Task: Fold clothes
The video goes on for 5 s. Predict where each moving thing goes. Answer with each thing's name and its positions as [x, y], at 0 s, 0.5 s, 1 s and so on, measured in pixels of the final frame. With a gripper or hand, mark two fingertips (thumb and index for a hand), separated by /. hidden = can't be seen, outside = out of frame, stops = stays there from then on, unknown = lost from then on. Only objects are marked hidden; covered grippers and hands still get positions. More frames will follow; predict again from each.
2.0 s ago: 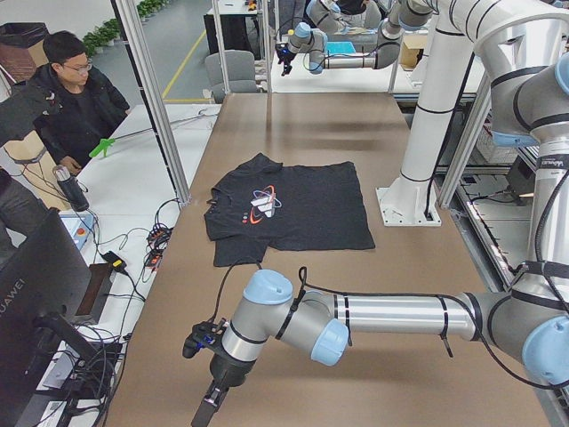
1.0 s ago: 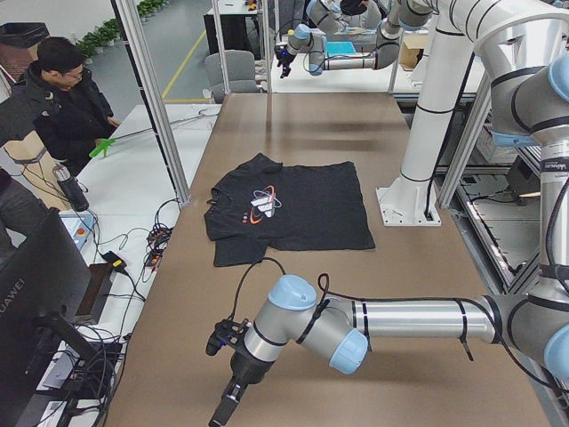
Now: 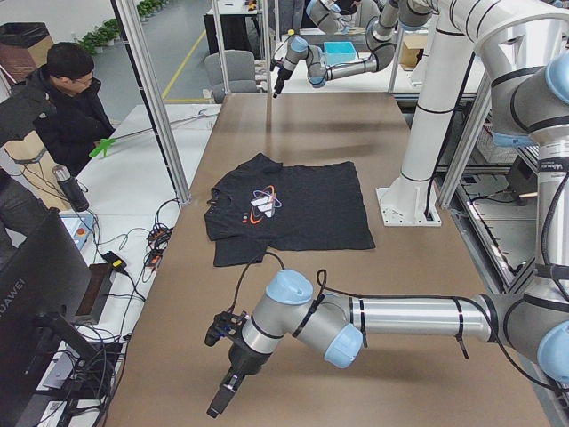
left gripper: [209, 415]/[213, 416] [205, 409]/[210, 411] [202, 404]/[207, 406] [201, 401]/[205, 403] [200, 399]/[204, 402] [200, 399]/[204, 402] [200, 400]/[205, 403] [201, 401]/[205, 404] stops
right gripper: [273, 97]/[276, 98] [266, 119]/[269, 120] [260, 137]/[264, 138] [256, 146]/[260, 147] [256, 151]/[259, 152] [257, 153]/[260, 154] [258, 157]/[260, 157] [257, 162]/[260, 163] [257, 167]/[260, 168] [256, 171]/[259, 172] [261, 172]/[263, 173]
hand on the left: [98, 142]/[101, 145] outside outside [106, 117]/[109, 122] [113, 117]/[118, 121] [124, 117]/[130, 120] [131, 117]/[137, 121] [134, 117]/[139, 121] [136, 118]/[141, 122] [139, 119]/[145, 123] [141, 119]/[147, 123]
hand on the right: outside outside outside [108, 112]/[113, 118] [115, 112]/[120, 119] [126, 113]/[131, 119] [132, 114]/[137, 120] [133, 115]/[138, 120] [135, 116]/[139, 121] outside outside

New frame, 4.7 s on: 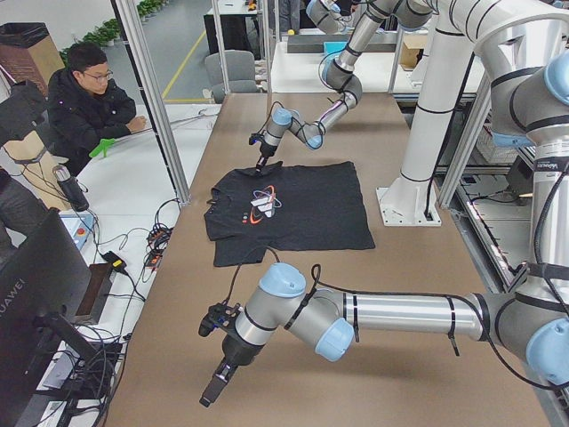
left gripper: [202, 403]/[206, 406] [202, 405]/[207, 408] [203, 407]/[207, 409] [204, 408]/[208, 411] [204, 408]/[208, 411] [204, 409]/[209, 411] [206, 411]/[211, 414] [208, 413]/[213, 416] stops
right gripper: [256, 172]/[259, 173] [263, 172]/[266, 173] [270, 172]/[272, 173] [276, 171]/[279, 172] [279, 167]/[282, 168] [279, 165]/[283, 166] [271, 167]/[275, 168] stops

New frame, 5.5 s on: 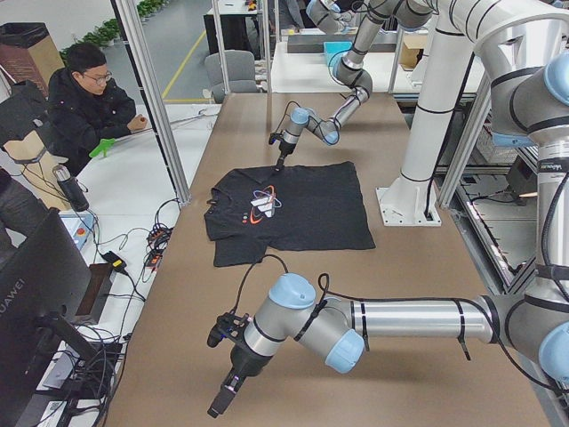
green-handled reacher tool: [139, 134] [144, 138] [149, 142] [153, 145] [157, 147] stops
black thermos bottle: [72, 190] [72, 190] [72, 190] [72, 190] [72, 190] [81, 171] [90, 151] [100, 131] stops
silver bottle cap: [61, 173] [61, 173] [61, 173] [61, 173] [61, 173] [74, 154] [88, 134] [102, 114] [106, 111] [113, 114] [121, 117]
left gripper: [210, 415]/[214, 417] [211, 402]/[216, 405] [212, 389]/[217, 392] [213, 346]/[218, 346] [215, 283]/[218, 280] [212, 275]/[216, 273] [210, 270]/[213, 269] [207, 265]/[211, 266] [209, 265]/[212, 266] [217, 266]/[220, 267] [225, 267]/[229, 268]
right gripper: [276, 171]/[278, 172] [282, 168]/[285, 169] [288, 166]/[291, 166] [290, 164]/[294, 164] stops
hand on the left: [140, 117]/[147, 121] [143, 126]/[150, 129] [146, 135]/[153, 137] [119, 152]/[127, 156] [73, 173]/[81, 180] [81, 157]/[89, 164] [93, 139]/[100, 145] [105, 121]/[112, 127] stops
hand on the right: outside outside outside outside [105, 134]/[102, 142] [103, 125]/[102, 133] [101, 116]/[102, 122] [99, 106]/[102, 112] [101, 107]/[109, 112] [100, 107]/[107, 111] [98, 106]/[104, 110]

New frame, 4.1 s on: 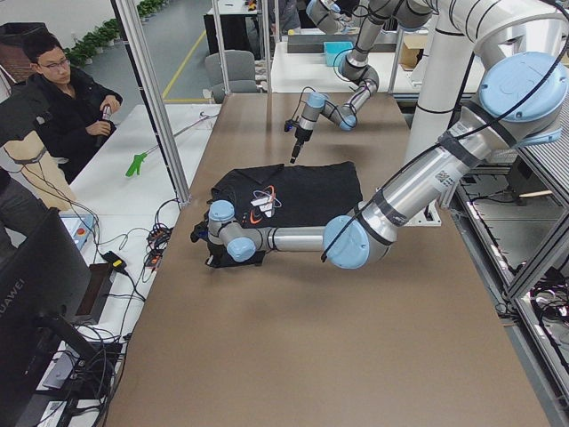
black thermos bottle: [102, 131] [102, 130] [101, 130] [101, 130] [101, 131] [102, 132] [103, 132] [102, 132] [92, 109] [81, 82] [73, 65]
silver bottle cap: [107, 111] [114, 114] [122, 117] [129, 120] stops
left gripper: [209, 265]/[212, 266] [218, 266]/[221, 267] [226, 267]/[230, 268] [235, 268]/[238, 269] [240, 249]/[243, 250] [244, 227]/[247, 228] [247, 212]/[250, 213] [245, 213]/[249, 214] [265, 224]/[269, 224] [289, 237]/[293, 235] [302, 244]/[306, 241]
right gripper: [291, 162]/[294, 163] [290, 162]/[294, 163] [290, 162]/[294, 163] [290, 162]/[293, 163] [290, 162]/[293, 163] [290, 162]/[293, 163] [290, 162]/[293, 163] [290, 162]/[293, 163] [300, 161]/[304, 162] [313, 161]/[317, 161] [327, 161]/[331, 162]
hand on the left: [104, 123]/[110, 128] [104, 121]/[111, 126] [105, 120]/[111, 124] [105, 118]/[112, 122] [106, 120]/[112, 124] [106, 122]/[113, 126] [106, 123]/[113, 127] [104, 123]/[111, 126] [91, 102]/[98, 102] [75, 78]/[82, 74] [64, 63]/[72, 56]
hand on the right: [101, 108]/[110, 112] [100, 107]/[107, 111] [98, 106]/[104, 110] [96, 105]/[101, 109] [98, 107]/[104, 112] [101, 109]/[108, 114] [102, 111]/[110, 115] [101, 110]/[109, 114] [110, 112]/[117, 114] [120, 113]/[127, 115] [125, 114]/[132, 116]

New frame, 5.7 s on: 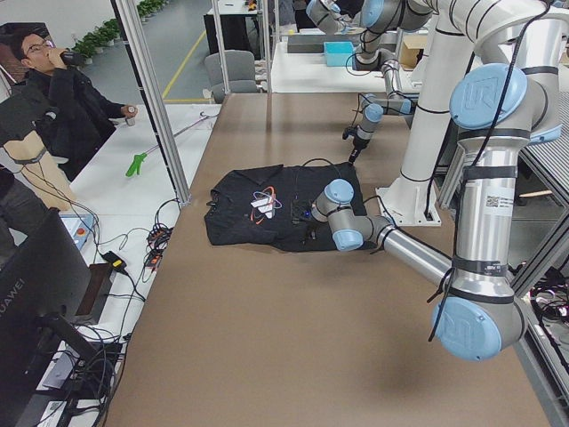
black thermos bottle: [68, 58] [69, 60] [71, 64] [84, 90] [93, 110] [100, 128] [101, 134] stops
left gripper: [303, 244]/[307, 241] [303, 243]/[307, 240] [303, 242]/[307, 239] [304, 241]/[307, 238] [304, 240]/[308, 237] [304, 239]/[308, 236] [304, 238]/[307, 235] [303, 236]/[307, 234] [303, 235]/[307, 232] stops
hand on the left: [59, 58]/[67, 50] [60, 59]/[68, 52] [63, 62]/[71, 56] [80, 80]/[88, 82] [92, 99]/[99, 104] [100, 120]/[107, 123] [103, 125]/[110, 128] stops
hand on the right: [125, 114]/[132, 116] [125, 114]/[132, 116] [125, 114]/[132, 116] [124, 113]/[130, 114] [117, 112]/[123, 114] [106, 112]/[114, 115] [103, 113]/[111, 116] [102, 114]/[110, 118] [105, 114]/[113, 117] [114, 113]/[122, 115] [123, 112]/[131, 112]

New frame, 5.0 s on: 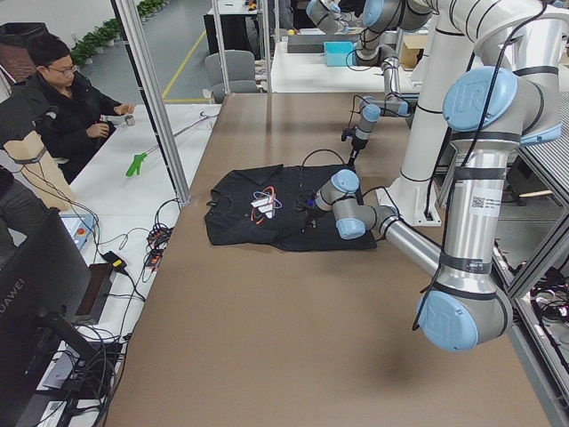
black thermos bottle: [100, 135] [102, 134] [103, 134] [102, 132] [101, 130] [92, 148] [83, 167] [75, 185] stops
silver bottle cap: [130, 120] [119, 119] [109, 118] [105, 116] [102, 114] [89, 131] [77, 150] [65, 167] stops
left gripper: [301, 231]/[306, 229] [306, 231]/[311, 229] [311, 231]/[316, 229] [335, 234]/[339, 232] [362, 238]/[366, 236] [369, 242]/[373, 239] [376, 245]/[379, 242] [381, 248]/[384, 246] [382, 247]/[385, 246] [383, 245]/[386, 245] [385, 236]/[387, 236]
right gripper: [348, 167]/[350, 168] [351, 161]/[353, 162] [353, 156]/[356, 157] [356, 154]/[359, 155] stops
hand on the left: [101, 125]/[108, 127] [102, 125]/[109, 128] [102, 125]/[109, 129] [101, 122]/[109, 126] [100, 119]/[108, 123] [90, 134]/[99, 139] [80, 151]/[90, 157] [72, 165]/[82, 172] [93, 142]/[102, 147] [114, 122]/[122, 126] [129, 120]/[136, 123]
hand on the right: [124, 112]/[132, 112] [114, 113]/[123, 115] [104, 113]/[113, 117] [100, 112]/[108, 117] [97, 111]/[104, 117] [104, 115]/[110, 120] [111, 118]/[117, 123] [118, 122]/[123, 125] [109, 121]/[114, 125] [102, 120]/[107, 125] outside

